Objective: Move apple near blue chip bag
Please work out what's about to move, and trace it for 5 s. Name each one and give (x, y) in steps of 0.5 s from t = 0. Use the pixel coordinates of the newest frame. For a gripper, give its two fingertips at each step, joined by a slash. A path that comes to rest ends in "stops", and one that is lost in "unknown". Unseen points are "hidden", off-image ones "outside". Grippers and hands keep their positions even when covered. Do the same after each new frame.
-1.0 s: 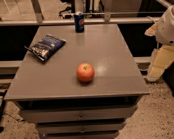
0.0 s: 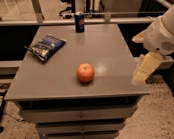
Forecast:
red apple: (85, 73) (85, 73) (85, 73) (85, 73) (85, 72) (86, 72) (86, 71) (88, 67) (90, 63) (84, 55) (78, 45)
robot gripper with yellow fingers: (134, 83)/(133, 40) (118, 83)/(119, 43) (104, 82)/(106, 45) (93, 85)/(96, 48) (87, 84)/(91, 53) (84, 82)/(87, 57) (81, 80)/(84, 62) (84, 75)/(86, 57) (86, 71)/(88, 53) (80, 63)/(82, 46) (74, 52)/(76, 37)

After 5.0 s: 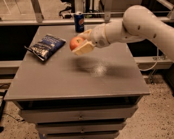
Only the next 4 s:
red apple: (78, 45) (71, 43) (64, 42) (60, 42) (61, 43) (61, 44) stops
robot gripper with yellow fingers: (74, 52)/(76, 37) (67, 50)/(70, 36) (60, 48)/(64, 35) (56, 48)/(60, 35) (56, 48)/(60, 37) (57, 49)/(60, 38) (60, 50)/(65, 36) (65, 51)/(74, 32) (70, 52)/(82, 28)

